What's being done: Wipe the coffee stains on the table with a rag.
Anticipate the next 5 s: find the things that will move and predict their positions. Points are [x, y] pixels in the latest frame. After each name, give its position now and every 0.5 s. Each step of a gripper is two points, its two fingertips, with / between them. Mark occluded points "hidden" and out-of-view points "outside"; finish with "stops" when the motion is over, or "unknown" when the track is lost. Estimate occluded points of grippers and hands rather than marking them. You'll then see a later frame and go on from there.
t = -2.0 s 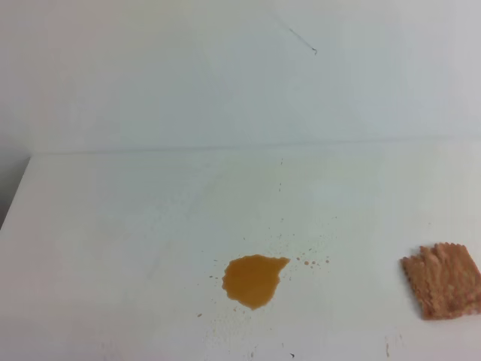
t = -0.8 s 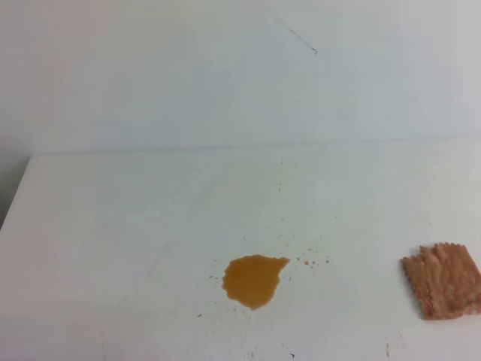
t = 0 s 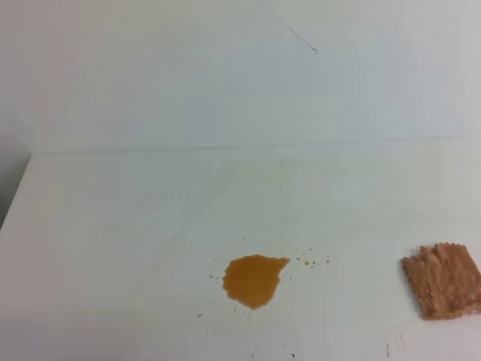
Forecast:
brown rag: [443, 281] [443, 281] [443, 281] [407, 270] [355, 251] [254, 270] [308, 276] [361, 284] [339, 302] [367, 278] [407, 243]
black robot gripper: outside [464, 285]/[459, 269] [430, 286]/[434, 261] [392, 272]/[394, 265] [341, 249]/[341, 241] [238, 278]/[237, 270] [285, 281]/[282, 274] [336, 283]/[333, 276] [323, 297]/[321, 288] [346, 269]/[344, 260] [378, 232]/[375, 223]

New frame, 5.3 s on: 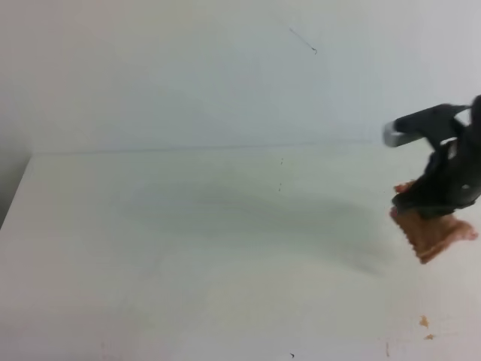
brown rag: [431, 222] [446, 290] [395, 318] [298, 319] [345, 281] [369, 229] [358, 259] stops
black robot gripper: [397, 209]/[394, 200] [423, 285]/[421, 276] [376, 320]/[374, 312] [280, 328]/[277, 320] [335, 299]/[333, 290] [356, 240]/[354, 231] [331, 223]/[347, 199] outside outside outside outside

